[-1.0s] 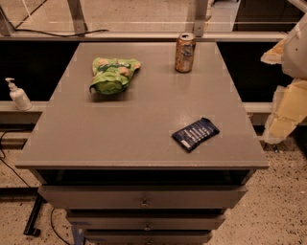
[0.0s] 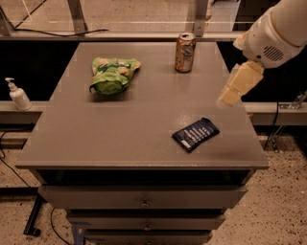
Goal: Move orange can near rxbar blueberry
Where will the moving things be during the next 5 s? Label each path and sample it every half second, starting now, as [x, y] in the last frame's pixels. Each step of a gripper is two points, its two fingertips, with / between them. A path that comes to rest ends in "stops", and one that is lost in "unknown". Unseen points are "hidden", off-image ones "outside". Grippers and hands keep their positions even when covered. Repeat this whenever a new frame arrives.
orange can: [185, 53] [185, 53] [185, 53] [185, 53] [185, 53] [186, 53] [192, 56] [203, 66] [215, 86] [224, 99] [228, 106]
robot gripper: [221, 104]/[235, 44] [203, 84]/[224, 38] [193, 70]/[216, 40] [182, 64]/[204, 40] [174, 57]/[188, 39] [175, 53]/[183, 42] [183, 56]/[188, 45] [193, 67]/[198, 53] [204, 88]/[209, 71] [214, 103]/[219, 83] [219, 110]/[222, 89]

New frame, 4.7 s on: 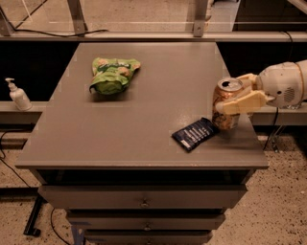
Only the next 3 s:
orange can: [227, 104] [228, 107] [229, 110] stops
robot gripper: [218, 108]/[222, 87] [219, 111]/[223, 90] [220, 114]/[223, 93] [222, 119]/[223, 93] [226, 128]/[220, 89] [253, 134]/[240, 85] [291, 134]/[282, 83]

